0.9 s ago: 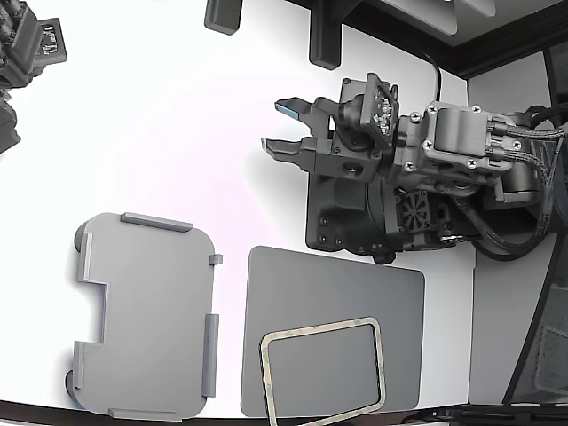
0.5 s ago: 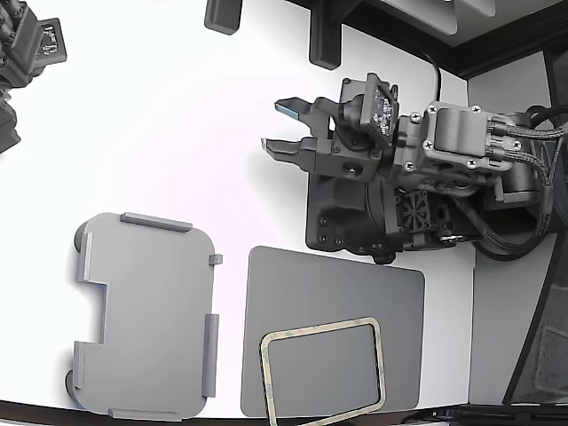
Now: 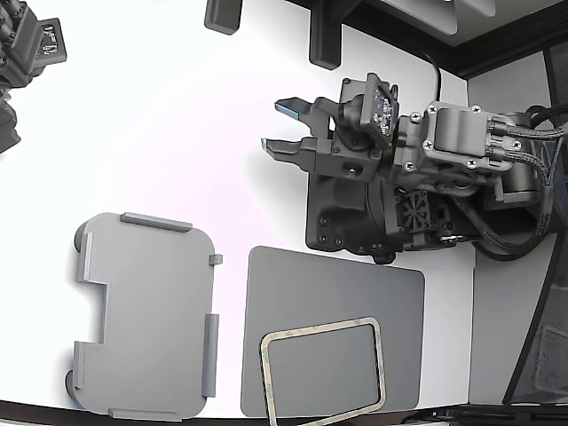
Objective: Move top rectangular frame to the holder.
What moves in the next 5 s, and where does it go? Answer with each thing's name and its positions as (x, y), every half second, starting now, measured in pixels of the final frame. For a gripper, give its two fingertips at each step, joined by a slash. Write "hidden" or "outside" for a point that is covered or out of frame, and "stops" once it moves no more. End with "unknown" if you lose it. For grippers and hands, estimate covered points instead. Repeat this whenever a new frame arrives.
rectangular frame with adhesive backing: (324, 374) (324, 374) (324, 374) (324, 374) (324, 374) (324, 374) (324, 374) (326, 375) (322, 388) (287, 398) (219, 373)
right gripper: (275, 105)/(263, 144) (284, 92)/(271, 134) (298, 193)/(296, 243) (311, 308)/(311, 350) (304, 312)/(304, 351) (296, 317)/(297, 351) (291, 317)/(294, 345) (298, 324)/(299, 337) (303, 327)/(302, 336) (293, 330)/(291, 339) (254, 317)/(252, 326)

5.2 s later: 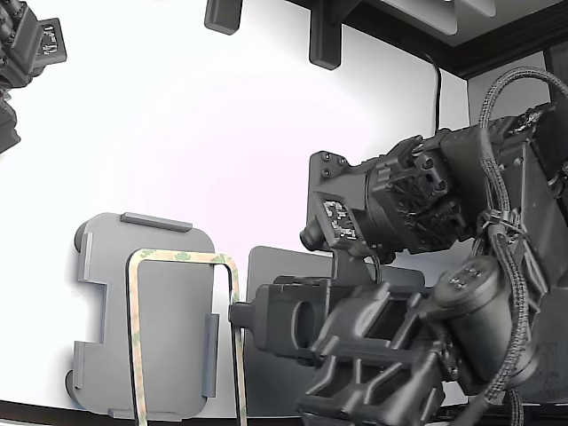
rectangular frame with adhesive backing: (187, 355) (170, 334) (158, 322) (150, 316) stops
right gripper: (233, 308)/(231, 316) (217, 295)/(215, 303) (207, 285)/(205, 293) (199, 280)/(198, 288) (198, 283)/(196, 291) (199, 282)/(197, 292) (198, 270)/(193, 283) (209, 201)/(194, 217) (275, 76)/(257, 113) (281, 99)/(268, 138) (272, 104)/(261, 143)

